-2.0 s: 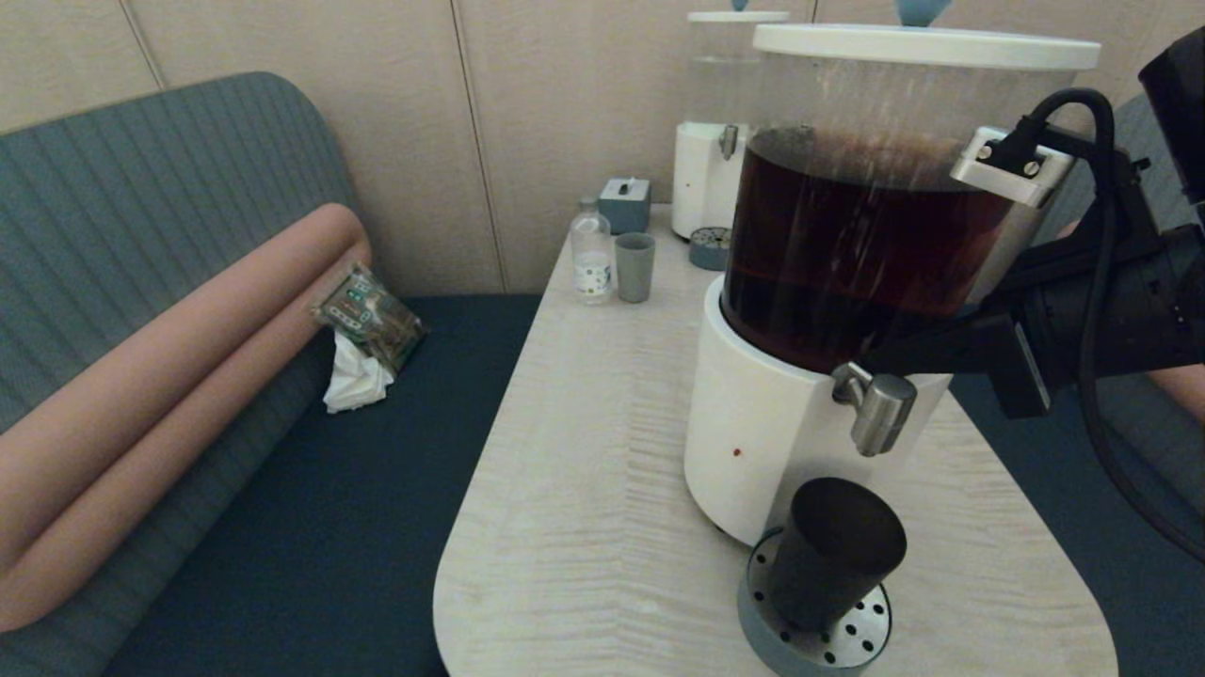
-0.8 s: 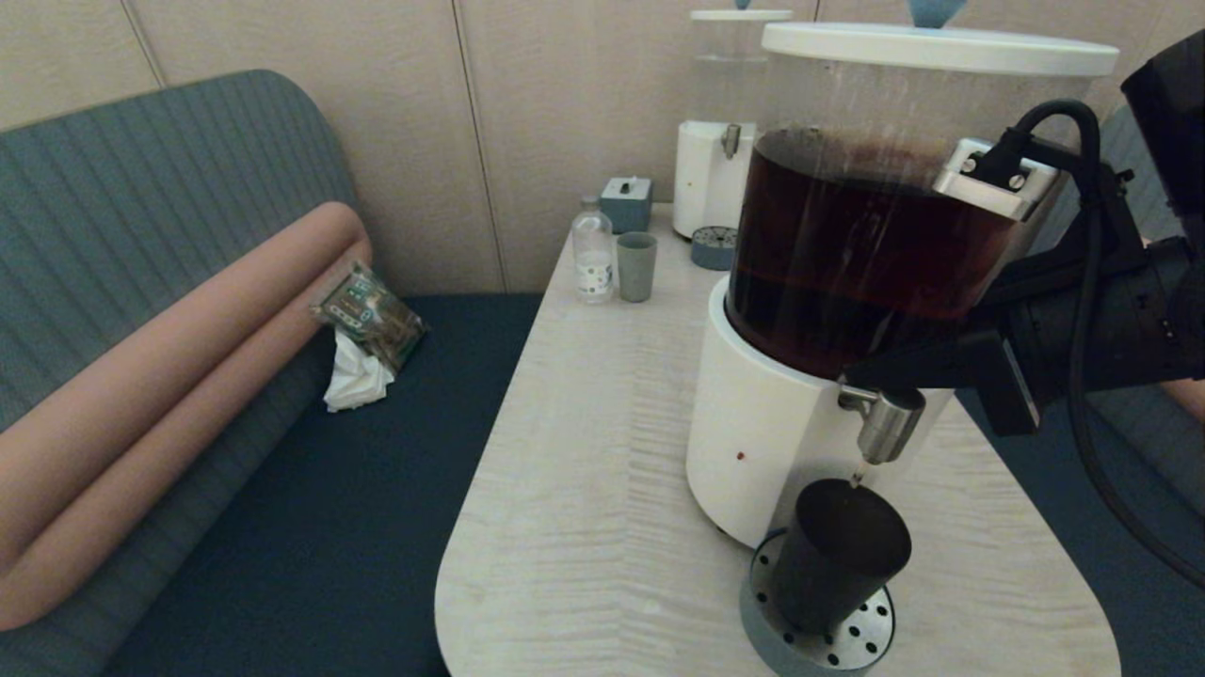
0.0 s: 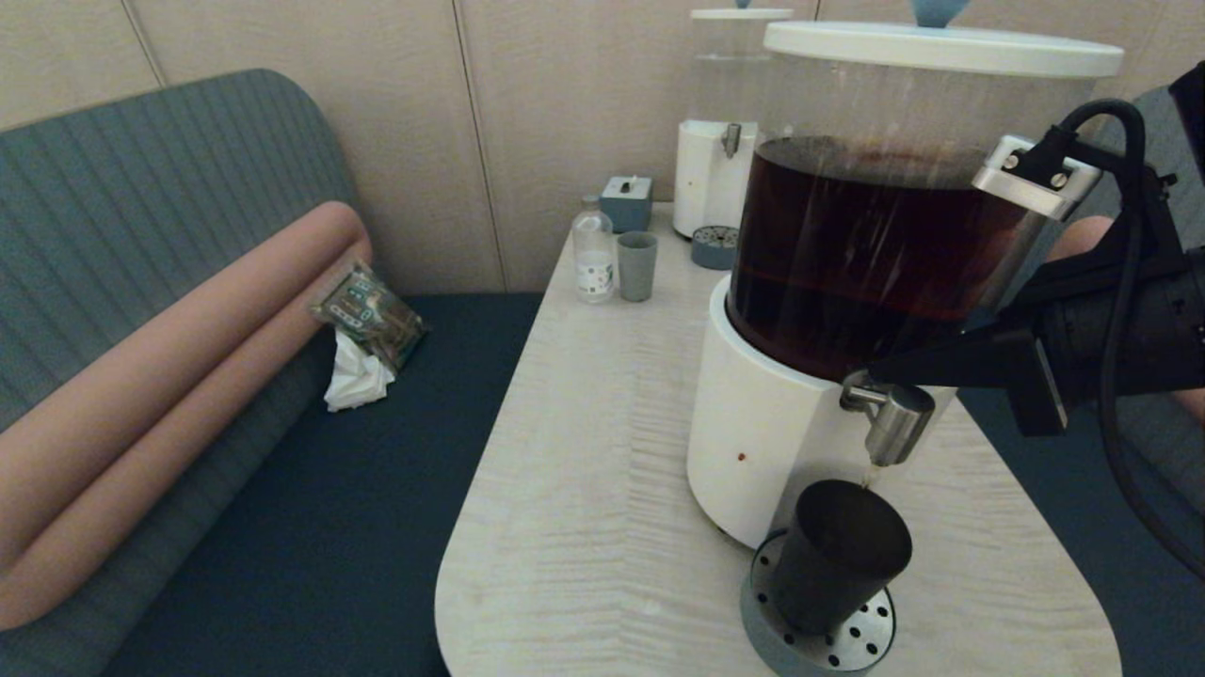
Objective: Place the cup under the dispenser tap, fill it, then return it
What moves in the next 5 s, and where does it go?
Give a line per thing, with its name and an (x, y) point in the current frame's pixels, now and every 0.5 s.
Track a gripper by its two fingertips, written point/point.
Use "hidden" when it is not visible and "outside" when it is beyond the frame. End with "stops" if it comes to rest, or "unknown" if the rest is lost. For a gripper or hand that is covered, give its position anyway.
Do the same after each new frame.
robot's right gripper: (873, 363)/(875, 362) (889, 364)/(890, 363) (930, 358)/(932, 357) (1025, 351)/(1027, 350) outside outside outside outside outside outside outside

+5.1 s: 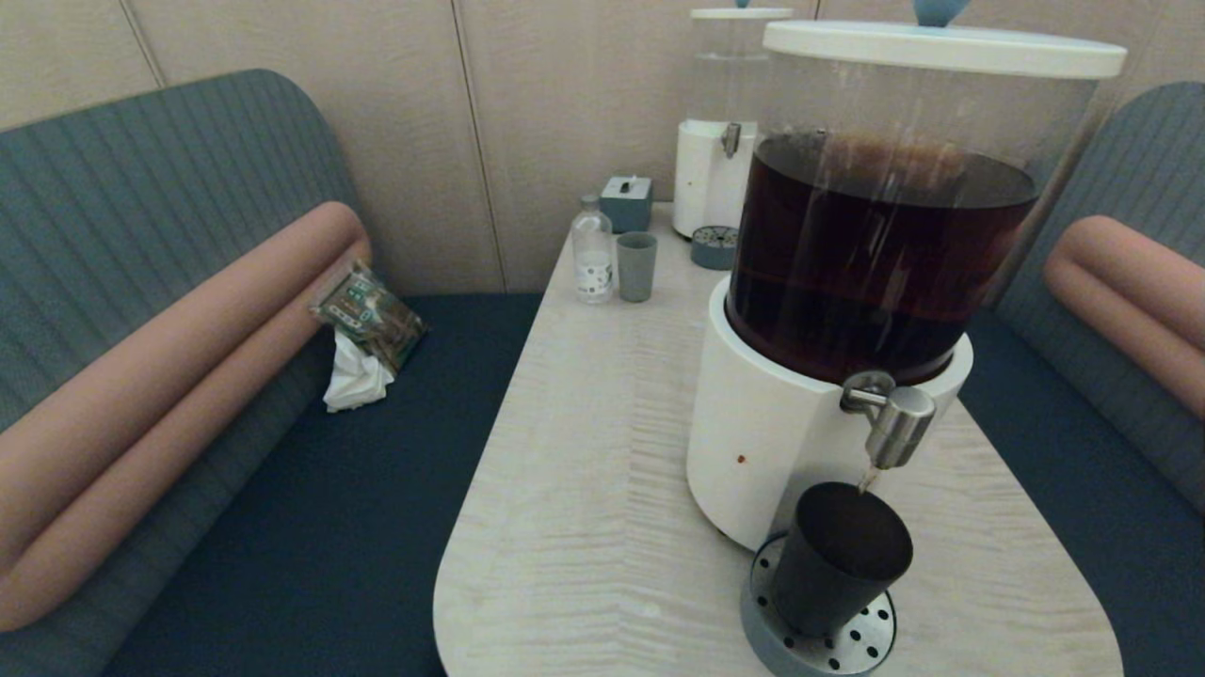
robot's left gripper: outside outside outside outside outside outside (241, 217)/(242, 218) (549, 429)/(550, 431) (645, 430)/(645, 433) (782, 436)/(783, 439) (836, 435)/(837, 438)

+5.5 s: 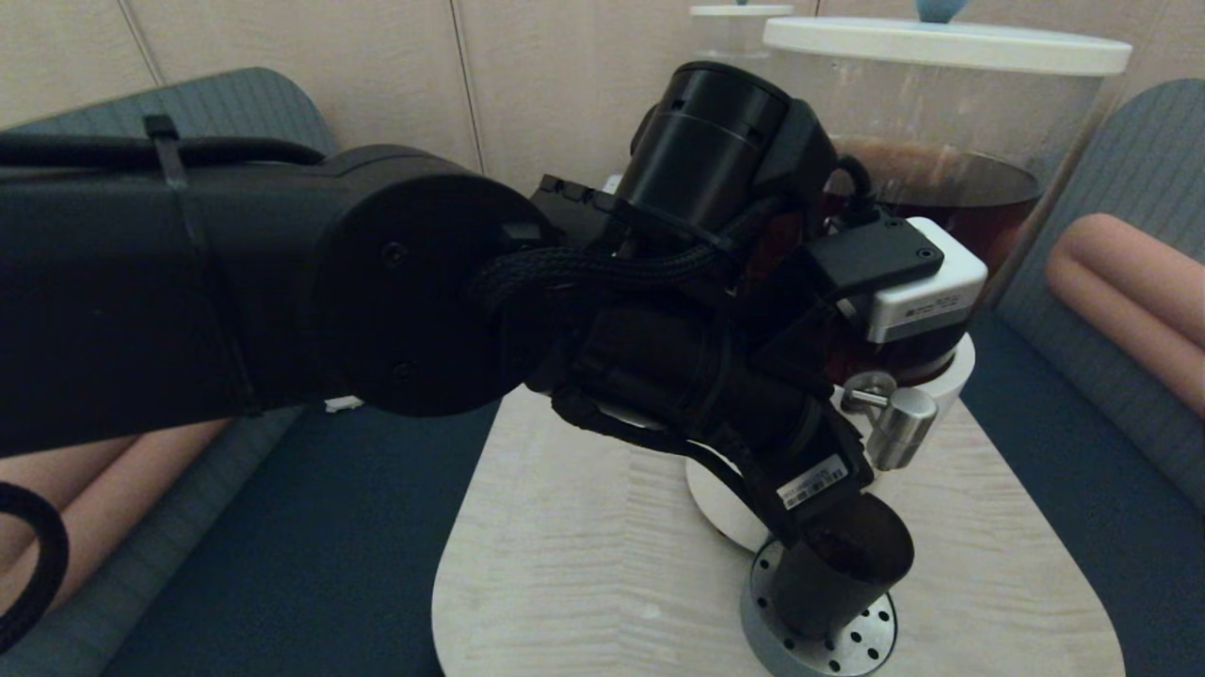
metal dispenser tap lever: (868, 397) (868, 397) (869, 396) (874, 393) (886, 385) stops
robot's left gripper: (849, 429)/(850, 431) (852, 415)/(853, 417) (846, 401)/(848, 403) (853, 375)/(855, 377) (866, 358)/(868, 360) (873, 351)/(875, 353) (864, 352)/(866, 355) (807, 389)/(809, 391) (681, 372)/(684, 374) (540, 424)/(541, 426) (559, 400)/(560, 402)

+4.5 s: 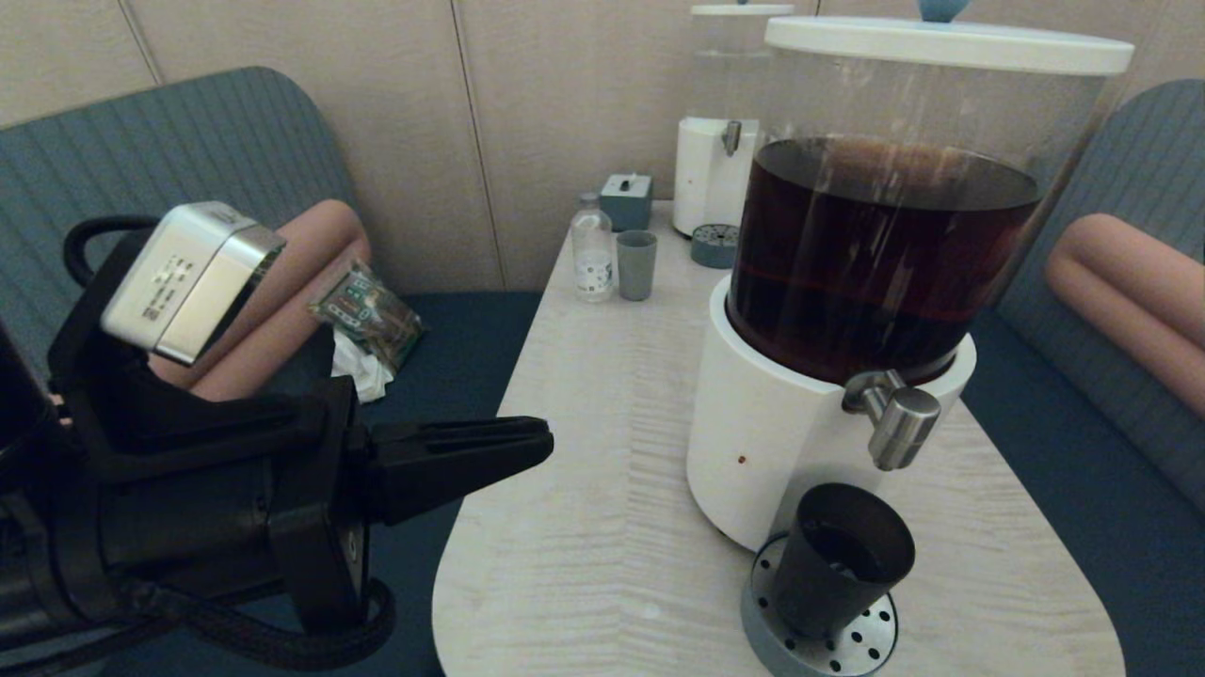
robot's left gripper: (537, 420)/(539, 422) (562, 402)/(564, 404) (586, 405)/(623, 448) (619, 454)/(667, 536) (677, 454)/(736, 544) (697, 461)/(756, 545) (699, 465)/(758, 549) (707, 472)/(764, 561) (718, 485)/(770, 582) (739, 489)/(792, 592) (752, 491)/(805, 594)

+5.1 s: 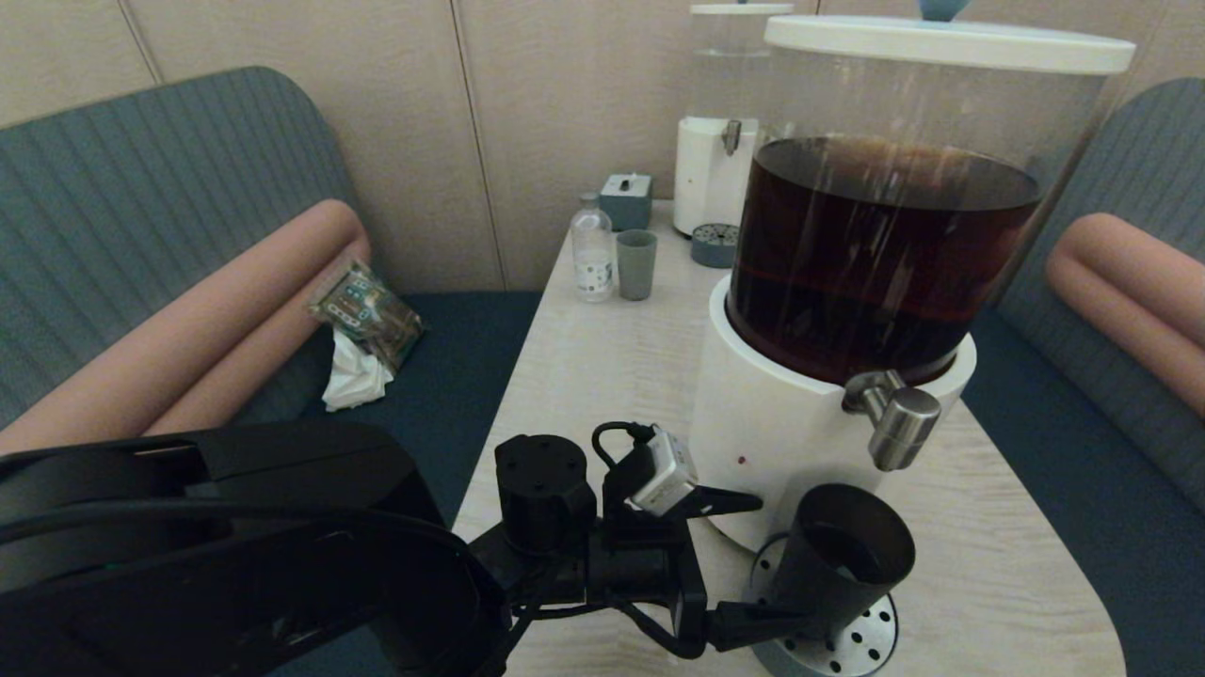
black cup: (842, 560) (842, 560) (842, 560) (842, 560) (842, 560) (842, 560) (843, 564) (848, 575) (853, 585) (839, 595) (802, 571)
robot's left gripper: (753, 492)/(807, 596) (777, 498)/(833, 606) (792, 506)/(850, 618) (815, 508)/(875, 624) (833, 494)/(895, 609) (839, 494)/(902, 609) (840, 495)/(905, 610) (851, 517)/(893, 595) (860, 541)/(898, 613) (844, 549)/(885, 622) (815, 524)/(860, 595)

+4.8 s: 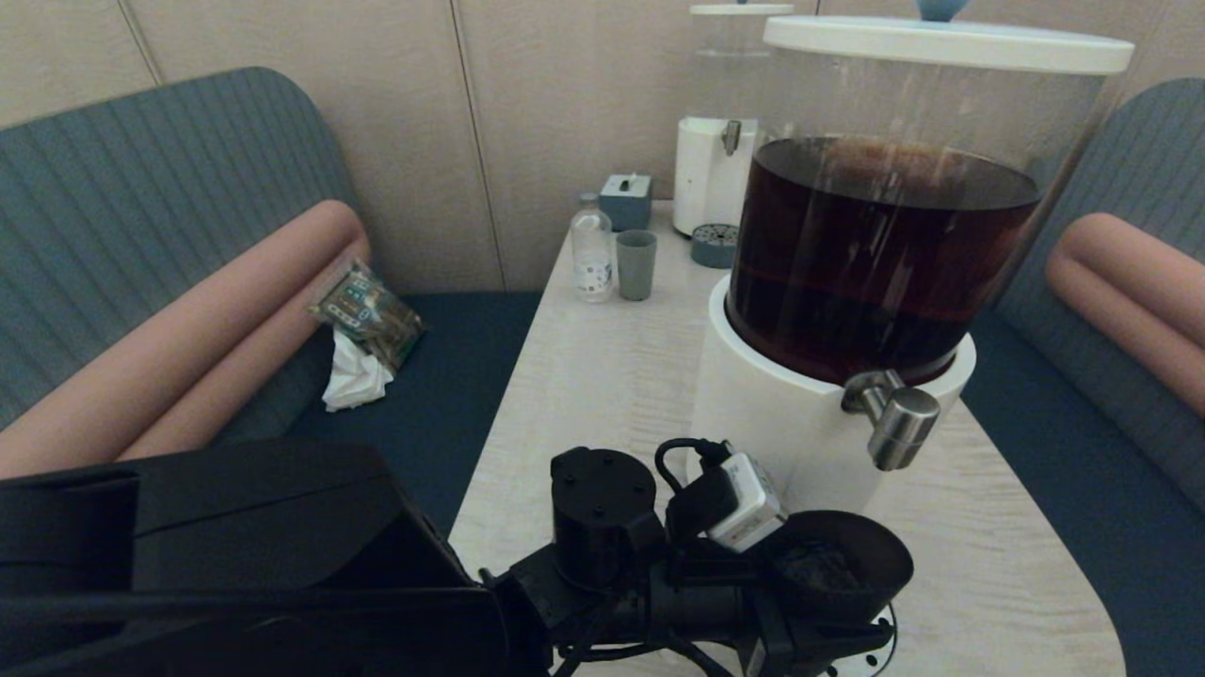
black cup: (828, 585) (763, 551) (650, 470) (551, 373) (549, 339) (559, 360) (562, 374) (563, 382) stops
robot's left gripper: (833, 536)/(877, 609) (770, 501)/(816, 563) (659, 424)/(702, 463) (549, 322)/(588, 341) (552, 308)/(587, 322) (559, 332)/(590, 344) (563, 351)/(594, 364) (564, 354)/(594, 366) (564, 355)/(595, 367) (558, 350)/(602, 368) (551, 357)/(603, 378)

